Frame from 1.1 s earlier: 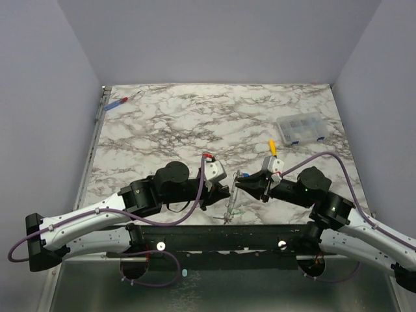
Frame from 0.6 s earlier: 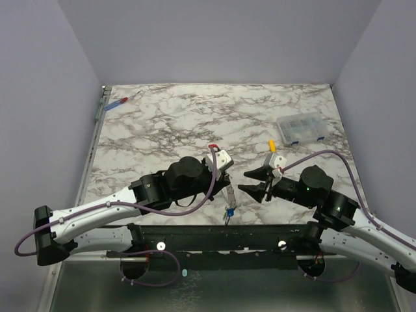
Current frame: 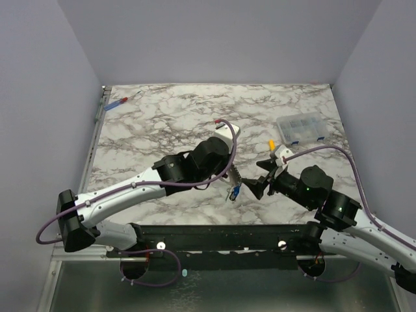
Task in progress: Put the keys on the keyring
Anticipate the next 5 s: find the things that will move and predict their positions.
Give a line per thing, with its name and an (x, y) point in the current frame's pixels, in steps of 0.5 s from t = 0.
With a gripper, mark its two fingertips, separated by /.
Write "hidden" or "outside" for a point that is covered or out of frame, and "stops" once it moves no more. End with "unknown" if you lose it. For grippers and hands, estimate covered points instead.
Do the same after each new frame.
large metal keyring with tagged keys: (234, 179) (223, 174) (205, 189) (202, 189) (203, 184) (205, 183) (205, 183) (205, 183) (205, 183) (206, 183) (211, 181)
robot's left gripper: (229, 159)/(229, 159) (219, 162)/(220, 162) (197, 176)/(197, 176) (207, 184)/(207, 184) (217, 182)/(218, 182) (222, 179)/(233, 182) (201, 155)/(217, 161) (158, 161)/(182, 165) (152, 160)/(176, 162) stops
robot's right gripper: (243, 178)/(256, 162) (249, 176)/(264, 162) (249, 177)/(264, 163) (251, 177)/(266, 163) (254, 176)/(270, 162) (256, 176)/(273, 162) (248, 177)/(264, 165) (223, 180)/(238, 175) (209, 177)/(222, 176) (208, 179)/(219, 179) (217, 181)/(229, 181)

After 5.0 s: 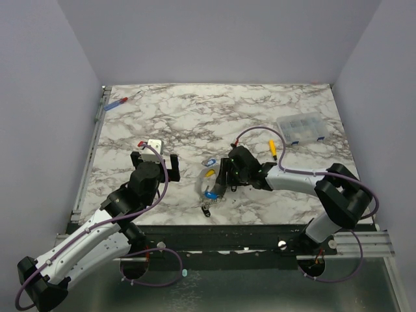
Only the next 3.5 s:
large metal keyring with tagged keys: (211, 181) (218, 180) stops
robot's right gripper: (217, 181)/(229, 181) (222, 181)/(236, 179) (233, 184)/(248, 179) (234, 157)/(251, 151) (287, 127)/(311, 126) (301, 144)/(323, 145) (303, 147)/(323, 149) (297, 151)/(317, 152)

